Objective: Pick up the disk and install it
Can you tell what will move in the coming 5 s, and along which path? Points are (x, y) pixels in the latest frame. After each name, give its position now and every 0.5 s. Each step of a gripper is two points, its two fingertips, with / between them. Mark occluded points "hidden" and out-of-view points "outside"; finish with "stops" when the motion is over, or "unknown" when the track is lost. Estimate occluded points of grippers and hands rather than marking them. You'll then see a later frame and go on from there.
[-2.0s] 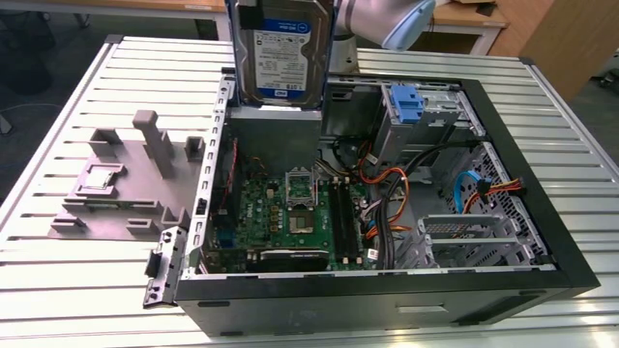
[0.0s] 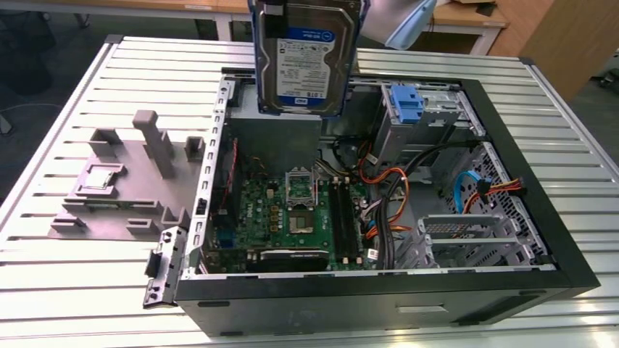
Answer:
hard disk in blue caddy: (306, 55) (313, 57) (319, 59) (325, 60) (328, 60) (329, 60) (330, 61) (330, 62) (331, 64) stops
gripper: (277, 36)/(280, 23) (285, 38)/(287, 25) (293, 39)/(294, 26) (300, 40)/(301, 27) (302, 41)/(303, 27) (302, 41)/(303, 27) (302, 41)/(303, 28) (302, 43)/(303, 30) (303, 46)/(304, 32) stops

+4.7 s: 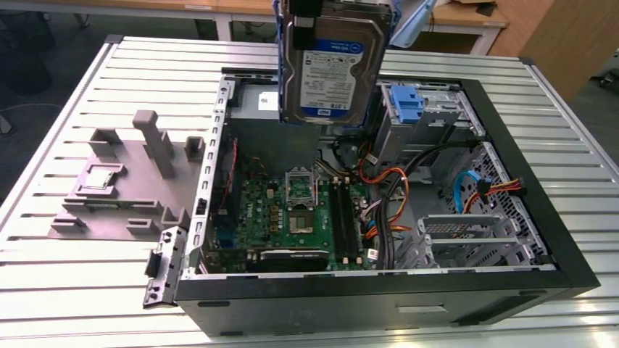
hard disk in blue caddy: (333, 66) (335, 67) (336, 68) (336, 69) (337, 70) (338, 72) (338, 78) (339, 84) (342, 88) (345, 91) (348, 93)
gripper: (304, 48)/(305, 34) (306, 49)/(307, 35) (308, 50)/(309, 36) (308, 52)/(309, 38) (308, 52)/(309, 38) (309, 54)/(309, 39) (309, 62)/(310, 46) (310, 70)/(311, 54) (311, 75)/(312, 58) (315, 75)/(315, 59) (320, 76)/(320, 60)

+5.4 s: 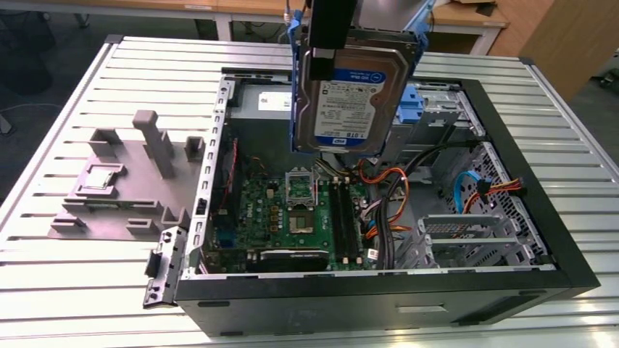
hard disk in blue caddy: (351, 94) (353, 98) (355, 102) (358, 107) (361, 112) (366, 114) (378, 116) (385, 117) (390, 120) (392, 125) (393, 128)
gripper: (321, 79)/(321, 62) (322, 84)/(322, 67) (325, 87)/(325, 69) (327, 92)/(327, 74) (329, 97)/(328, 78) (337, 100)/(336, 81) (349, 101)/(347, 82) (359, 102)/(357, 82) (363, 106)/(361, 86) (364, 113)/(362, 93) (365, 115)/(363, 95)

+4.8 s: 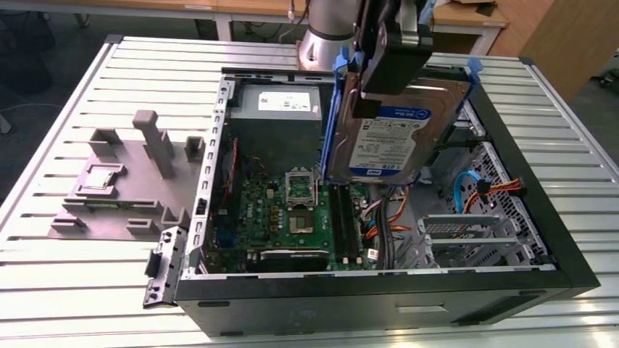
hard disk in blue caddy: (393, 128) (395, 129) (399, 131) (400, 133) (402, 136) (403, 139) (405, 142) (411, 144) (415, 147) (420, 150) (426, 153)
gripper: (365, 115)/(362, 95) (368, 116)/(365, 96) (373, 119)/(370, 99) (375, 120)/(372, 100) (376, 123)/(373, 103) (377, 127)/(374, 107) (380, 129)/(376, 109) (386, 132)/(382, 111) (391, 136)/(387, 115) (396, 139)/(391, 117) (405, 140)/(400, 119)

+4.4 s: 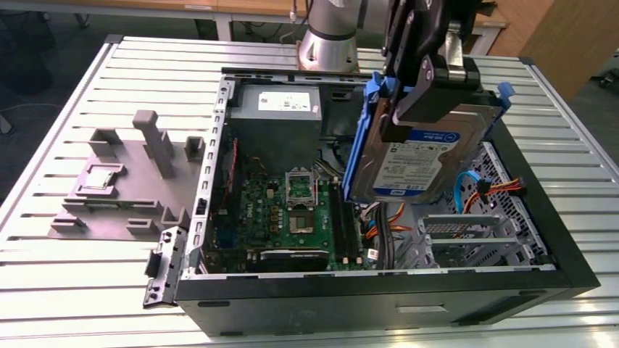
hard disk in blue caddy: (419, 150) (425, 153) (431, 156) (437, 159) (442, 161) (451, 165) (461, 169) (469, 171) (475, 172) (481, 173) (487, 174)
gripper: (394, 139)/(390, 117) (403, 140)/(398, 119) (412, 142)/(407, 120) (417, 149)/(411, 127) (419, 152)/(413, 130) (429, 157)/(422, 134) (441, 161)/(433, 138) (450, 162)/(442, 140) (459, 163)/(450, 141) (467, 164)/(458, 142) (471, 166)/(461, 143)

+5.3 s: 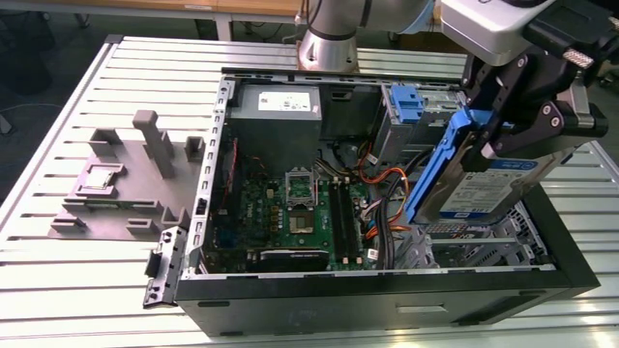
hard disk in blue caddy: (490, 175) (498, 177) (507, 178) (514, 181) (514, 184) (514, 186) (512, 189) (510, 191) (509, 193) (507, 195) (505, 198)
gripper: (474, 167)/(464, 144) (482, 169)/(472, 146) (493, 170)/(482, 148) (500, 173)/(489, 150) (500, 176)/(489, 153) (499, 178)/(488, 156) (498, 181)/(488, 158) (496, 183)/(486, 161) (494, 185)/(484, 163) (493, 187)/(483, 165) (492, 189)/(482, 167)

